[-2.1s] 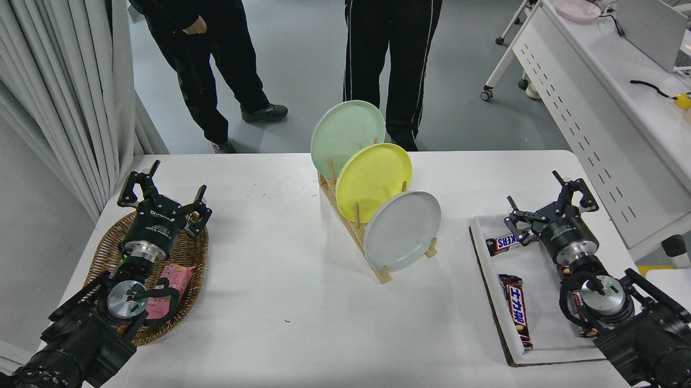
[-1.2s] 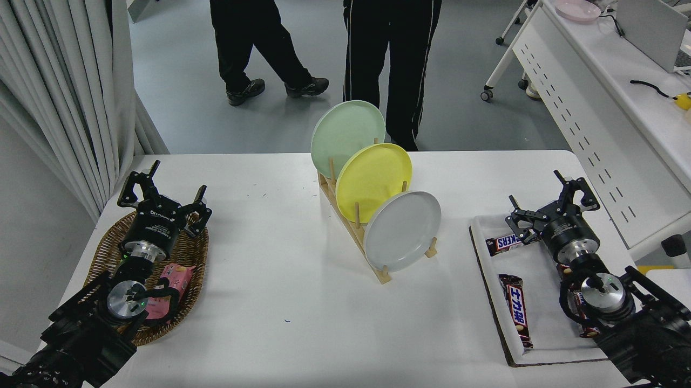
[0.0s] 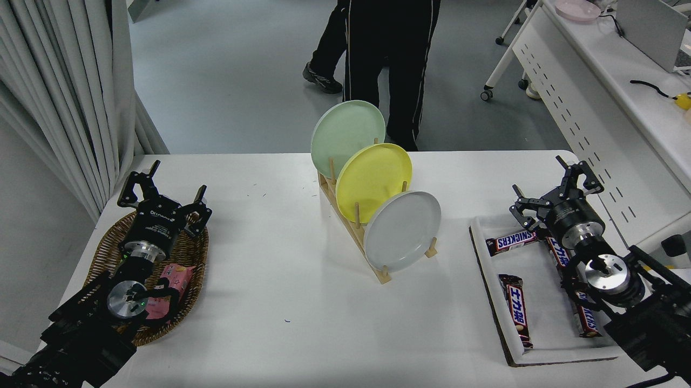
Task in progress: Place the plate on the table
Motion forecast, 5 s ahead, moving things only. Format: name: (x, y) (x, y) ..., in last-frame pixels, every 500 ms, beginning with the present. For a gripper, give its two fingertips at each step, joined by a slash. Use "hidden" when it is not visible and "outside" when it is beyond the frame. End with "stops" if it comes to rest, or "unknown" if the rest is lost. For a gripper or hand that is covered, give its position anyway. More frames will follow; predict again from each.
right gripper: (514, 185)/(558, 157) (509, 190)/(549, 157) (507, 186)/(540, 147) (514, 187)/(536, 143) (516, 185)/(525, 136) (488, 190)/(488, 139) (439, 209)/(431, 159) (412, 211)/(394, 166) (394, 218)/(377, 178) (393, 216)/(380, 182) (399, 208)/(390, 179)

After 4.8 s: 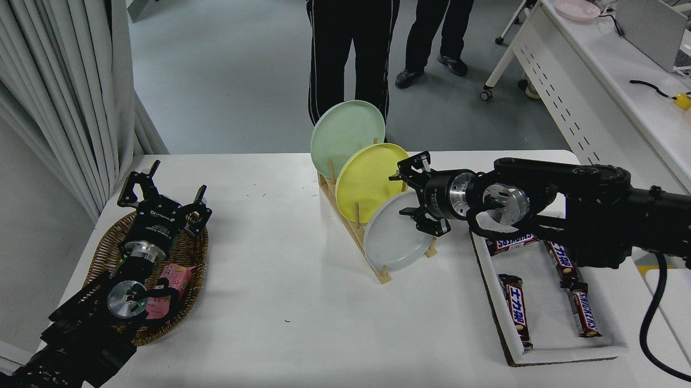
right gripper: (399, 212)/(389, 179) (398, 202)/(393, 179) (401, 199)/(395, 179) (403, 199)/(399, 182) (404, 199)/(401, 183) (404, 198)/(401, 185) (401, 197)/(400, 187) stops

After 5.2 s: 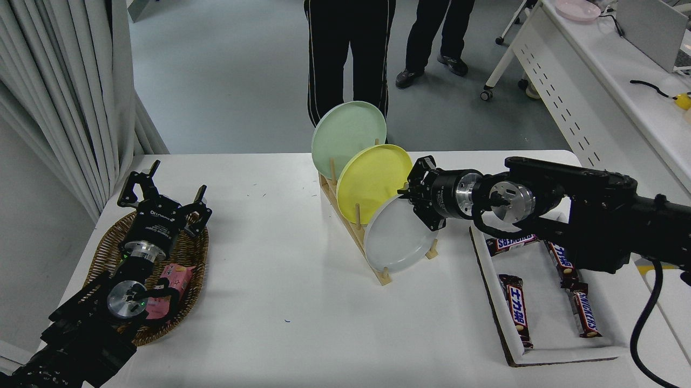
grey plate: (402, 231) (398, 232) (393, 213) (373, 180) (356, 158) (341, 170) (317, 237) (305, 279) (304, 301) (315, 320) (320, 333)
right gripper: (398, 196)/(397, 191) (395, 195)/(394, 190) (391, 171)/(391, 165) (376, 133)/(375, 128) (365, 106)/(364, 100) (357, 117)/(358, 110) (336, 187)/(339, 182) (325, 232)/(328, 229) (328, 258)/(331, 257) (340, 280)/(343, 280) (347, 294)/(350, 295)

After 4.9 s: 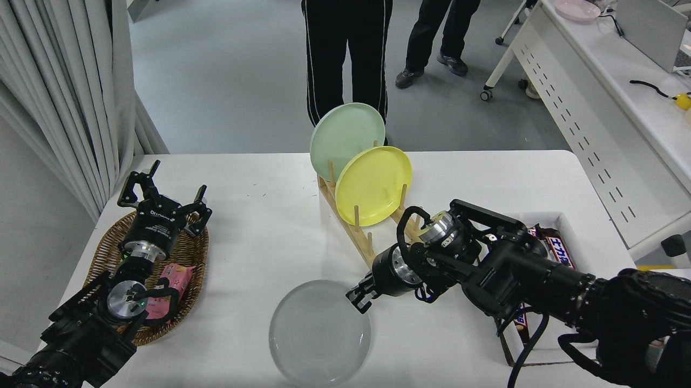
right gripper: (347, 295)/(350, 295) (350, 292)/(352, 293) (348, 288)/(351, 289) (348, 293)/(351, 294) (347, 295)/(351, 293) (344, 295)/(353, 288) (329, 300)/(350, 275) (307, 296)/(333, 261) (277, 281)/(301, 239) (269, 236)/(286, 184) (294, 185)/(303, 123)

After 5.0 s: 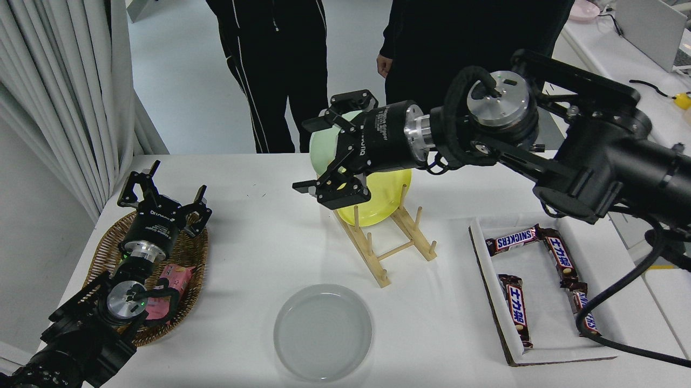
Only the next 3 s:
right gripper: (293, 186)/(302, 124) (343, 130)/(354, 63) (430, 82)/(463, 20) (503, 105)/(545, 59) (513, 142)/(556, 107) (511, 169)/(554, 139) (493, 178)/(533, 147)

